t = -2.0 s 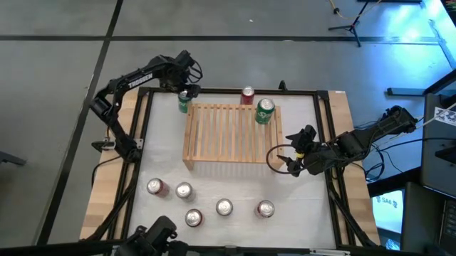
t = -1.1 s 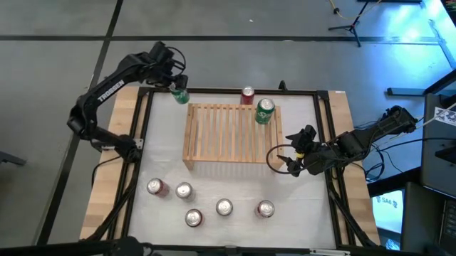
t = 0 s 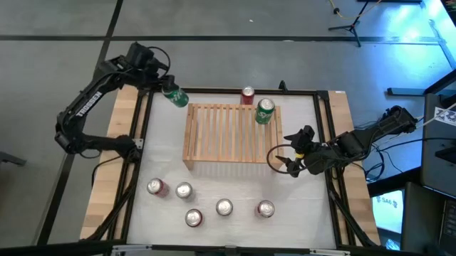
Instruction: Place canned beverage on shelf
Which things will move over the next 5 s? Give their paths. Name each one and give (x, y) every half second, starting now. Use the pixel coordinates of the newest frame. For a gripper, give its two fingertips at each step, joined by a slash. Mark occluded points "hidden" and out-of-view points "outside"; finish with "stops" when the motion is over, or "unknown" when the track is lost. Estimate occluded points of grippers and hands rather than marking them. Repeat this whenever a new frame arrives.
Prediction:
green soda can: (175, 95) (181, 103) (204, 113) (222, 123) (227, 128) (231, 134) (234, 136) (235, 137) (236, 138) (238, 141) (240, 144)
robot's left gripper: (168, 88)/(177, 88) (174, 95)/(182, 95) (193, 100)/(201, 101) (219, 115)/(225, 118) (226, 126)/(233, 131) (227, 125)/(234, 130) (226, 125)/(234, 130) (226, 125)/(234, 130) (229, 126)/(236, 131) (230, 131)/(236, 136) (234, 132)/(239, 139)
robot's right gripper: (276, 156)/(284, 139) (276, 156)/(284, 139) (276, 156)/(284, 139) (275, 156)/(283, 139) (275, 156)/(283, 139) (275, 156)/(283, 140) (275, 157)/(283, 139) (269, 154)/(278, 137) (252, 156)/(260, 137) (239, 154)/(244, 135) (233, 157)/(237, 137)

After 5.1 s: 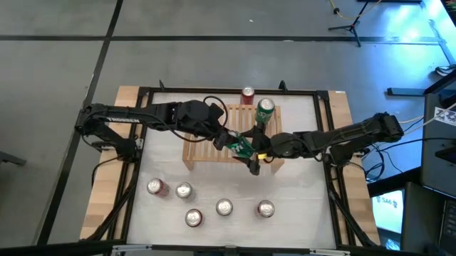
green soda can: (240, 145) (240, 148) (239, 151) (243, 148) (255, 149) (268, 146) (277, 143) (277, 146) (276, 147) (270, 145) (267, 144)
robot's left gripper: (233, 132)/(239, 139) (234, 132)/(239, 139) (234, 132)/(240, 140) (234, 136)/(238, 145) (232, 131)/(234, 143) (209, 110)/(216, 122) (215, 114)/(221, 127) (218, 117)/(224, 130) (218, 117)/(224, 130) (218, 117)/(224, 129) (236, 125)/(241, 137)
robot's right gripper: (233, 157)/(237, 137) (233, 155)/(236, 139) (234, 157)/(236, 142) (236, 157)/(238, 141) (246, 160)/(248, 145) (267, 154)/(269, 139) (272, 151)/(275, 135) (272, 157)/(270, 140) (275, 156)/(270, 140) (269, 155)/(264, 140) (266, 153)/(261, 138)

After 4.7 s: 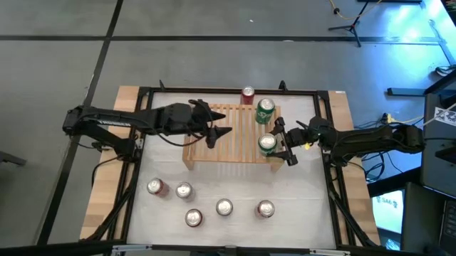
robot's left gripper: (227, 117)/(233, 128) (244, 128)/(248, 141) (256, 133)/(258, 148) (256, 133)/(258, 149) (256, 133)/(258, 148) (256, 135)/(258, 151) (256, 135)/(258, 151) (255, 136)/(257, 152) (253, 135)/(255, 151) (235, 136)/(237, 153) (224, 165)/(224, 182)
robot's right gripper: (266, 154)/(262, 139) (264, 151)/(260, 137) (264, 151)/(260, 137) (264, 153)/(260, 136) (264, 153)/(260, 135) (267, 153)/(262, 135) (266, 149)/(263, 131) (273, 150)/(270, 132) (281, 147)/(279, 129) (286, 145)/(285, 127) (286, 145)/(284, 128)

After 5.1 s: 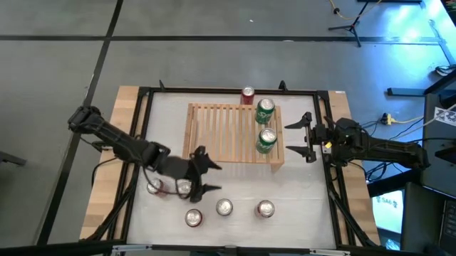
robot's left gripper: (222, 170)/(222, 188) (208, 203)/(206, 222) (202, 207)/(201, 225) (202, 208)/(201, 225) (204, 204)/(202, 222) (208, 209)/(206, 227) (216, 205)/(214, 222) (219, 202)/(218, 218) (208, 214)/(209, 227) (197, 196)/(203, 209) (189, 210)/(194, 225)

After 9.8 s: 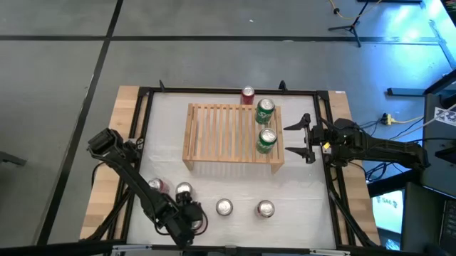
red soda can: (196, 222) (197, 223) (199, 222) (200, 220) (204, 211) (212, 194) (227, 158) (235, 136) stops
robot's left gripper: (195, 211)/(197, 231) (201, 213)/(202, 233) (199, 213)/(201, 232) (203, 213)/(205, 228) (206, 206)/(209, 220) (211, 183)/(214, 196) (230, 145)/(232, 159) (233, 124)/(236, 137) (236, 129)/(239, 142) stops

